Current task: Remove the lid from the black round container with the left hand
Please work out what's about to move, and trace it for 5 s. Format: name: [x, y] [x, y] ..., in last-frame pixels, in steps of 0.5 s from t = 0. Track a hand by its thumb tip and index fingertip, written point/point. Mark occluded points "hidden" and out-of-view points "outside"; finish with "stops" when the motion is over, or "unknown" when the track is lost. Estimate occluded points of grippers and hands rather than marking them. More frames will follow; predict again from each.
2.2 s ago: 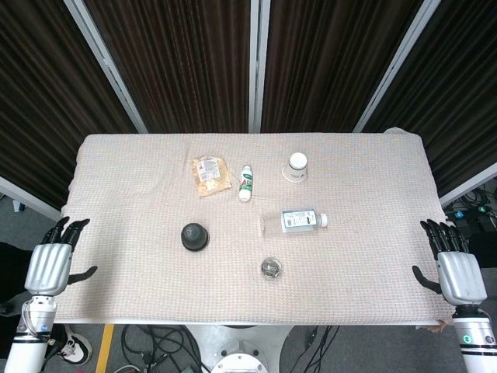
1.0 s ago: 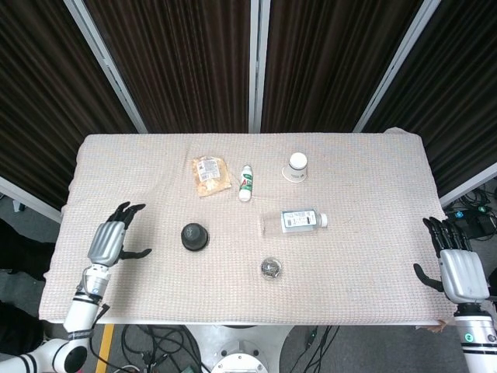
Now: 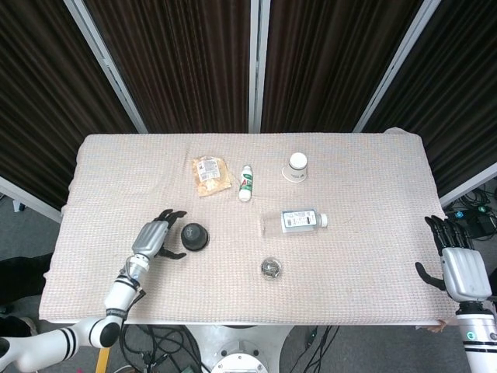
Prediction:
black domed lid: [194, 235] [194, 235] [194, 235] [194, 235] [194, 235] [195, 232] [193, 209] [189, 194] [188, 197] [197, 178] [199, 217]
black round container base with dice: [196, 239] [196, 239] [196, 239] [196, 239] [196, 238] [196, 235] [195, 212] [189, 198] [187, 200] [197, 180] [198, 221]
left robot hand: [186, 254]/[186, 212] [192, 255]/[194, 214] [194, 253]/[197, 212] [196, 254]/[199, 215] [198, 253]/[201, 216] [199, 249]/[201, 216] [197, 227]/[200, 196] [191, 213]/[196, 179] [190, 215]/[195, 182] [200, 198]/[205, 162] [197, 237]/[207, 202]

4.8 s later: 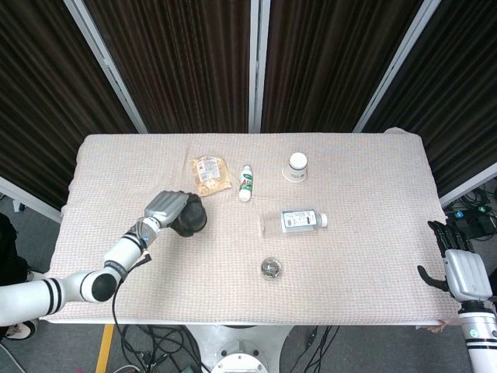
black domed lid: [193, 214] [209, 220] [215, 224] [191, 203] [214, 227] [186, 195] [167, 180] [206, 213] [186, 192] [207, 217] [198, 203]
black round container base with dice: [190, 219] [210, 223] [216, 226] [191, 205] [215, 229] [186, 198] [167, 183] [207, 215] [187, 195] [208, 219] [199, 205]
left robot hand: [190, 235]/[200, 200] [208, 239]/[218, 206] [213, 242]/[226, 211] [191, 221]/[199, 188] [213, 245]/[223, 211] [187, 213]/[192, 181] [169, 199]/[172, 166] [207, 232]/[214, 199] [189, 211]/[192, 178] [208, 236]/[215, 204] [200, 222]/[205, 189]

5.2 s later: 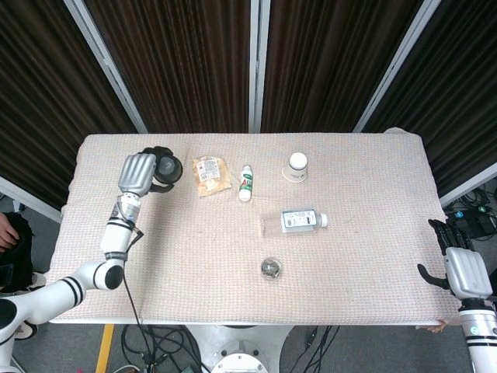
black domed lid: [168, 169] [227, 243] [175, 204] [184, 224] [197, 242] [198, 242] [199, 243] [193, 228] [182, 221] [172, 218] [172, 218]
black round container base with dice: [169, 171] [228, 245] [176, 207] [185, 227] [198, 244] stops
left robot hand: [172, 186]/[172, 153] [226, 263]/[238, 229] [178, 221]/[181, 189] [186, 242]/[191, 211] [198, 259]/[206, 220] [198, 259]/[206, 214] [196, 258]/[207, 213] [192, 244]/[199, 198] [179, 236]/[185, 190] [156, 231]/[160, 185] [107, 236]/[103, 189]

